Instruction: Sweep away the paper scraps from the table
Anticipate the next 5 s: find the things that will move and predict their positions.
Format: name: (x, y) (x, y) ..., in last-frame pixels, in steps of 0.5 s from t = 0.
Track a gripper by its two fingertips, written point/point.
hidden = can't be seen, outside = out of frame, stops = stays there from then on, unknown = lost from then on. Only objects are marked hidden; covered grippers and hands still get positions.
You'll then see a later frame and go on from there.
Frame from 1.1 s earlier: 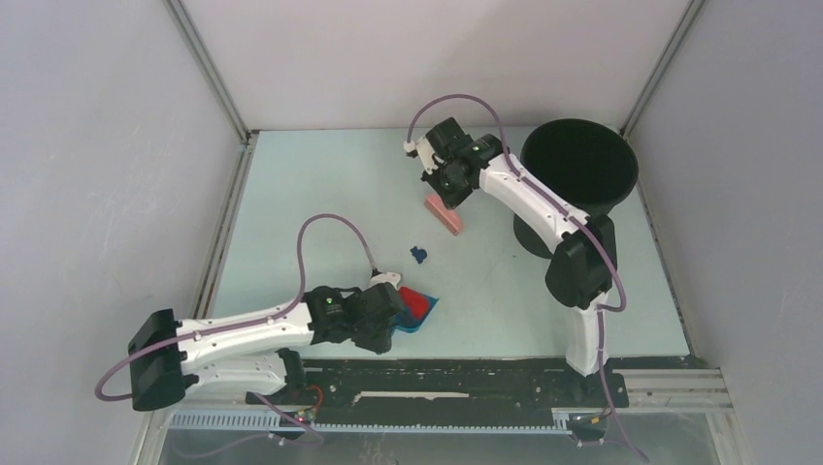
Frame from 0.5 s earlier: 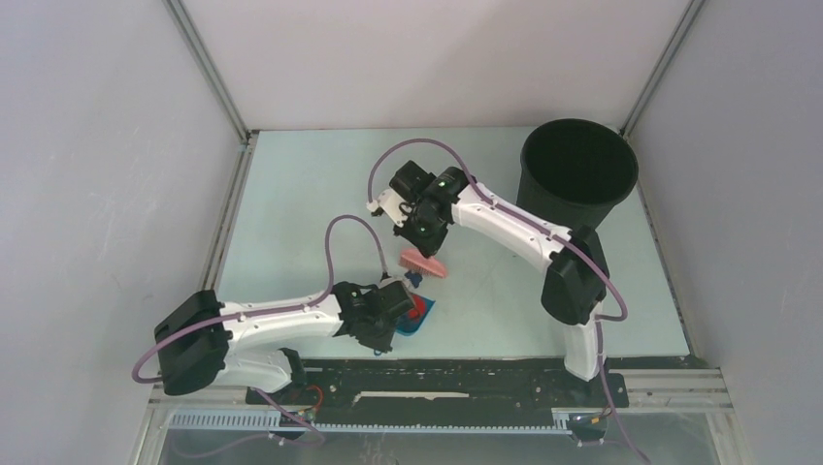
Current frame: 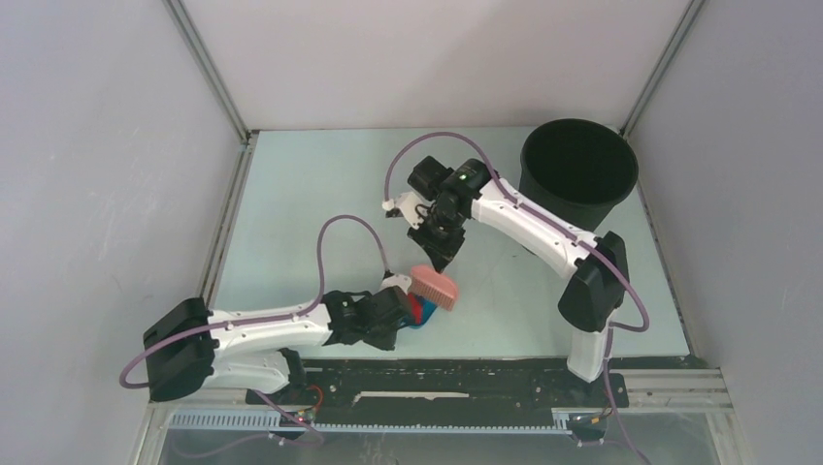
blue dustpan: (411, 311) (419, 294) (430, 268) (437, 225) (467, 180) (498, 144) (522, 133) (529, 107) (543, 112) (551, 131) (542, 110)
pink hand brush: (435, 283) (465, 251) (513, 273) (510, 280) (495, 288) (485, 294) stops
red paper scrap: (411, 306) (423, 296) (434, 271) (440, 227) (470, 180) (500, 143) (523, 133) (531, 114) (547, 104) hidden hidden
dark blue paper scrap: (423, 301) (431, 281) (440, 257) (448, 212) (478, 167) (509, 131) (531, 126) hidden (529, 112) hidden hidden
robot's left gripper: (389, 338)/(393, 340) (394, 330)/(398, 332) (404, 307)/(408, 309) (403, 263)/(407, 265) (423, 215)/(427, 217) (464, 181)/(468, 183) (485, 169)/(490, 172) (485, 140)/(489, 144) (497, 137)/(499, 141) (505, 128)/(505, 131) (497, 122)/(499, 125)
robot's right gripper: (440, 268)/(441, 267) (475, 239)/(476, 238) (536, 276)/(537, 276) (525, 277)/(526, 276) (508, 289)/(508, 288) stops

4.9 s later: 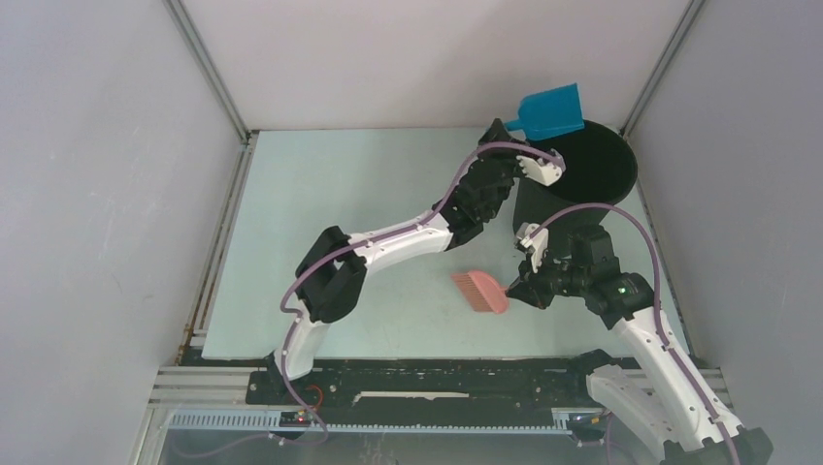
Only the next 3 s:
blue dustpan: (549, 113) (480, 85) (410, 192) (393, 272) (396, 283) stops
pink hand brush: (487, 292) (487, 292) (485, 287) hidden hidden (465, 279) (465, 279)
robot's left gripper: (501, 122)/(503, 126) (450, 133)/(455, 136) (388, 234)/(392, 235) (366, 307)/(370, 309) (377, 316)/(381, 317) (370, 316)/(380, 319) (367, 289)/(381, 294)
robot's right gripper: (507, 290)/(508, 289) (507, 290)/(508, 289) (505, 286)/(505, 285) (491, 246)/(491, 245) (478, 249)/(478, 248) (464, 289)/(469, 269) (471, 299)/(478, 276)

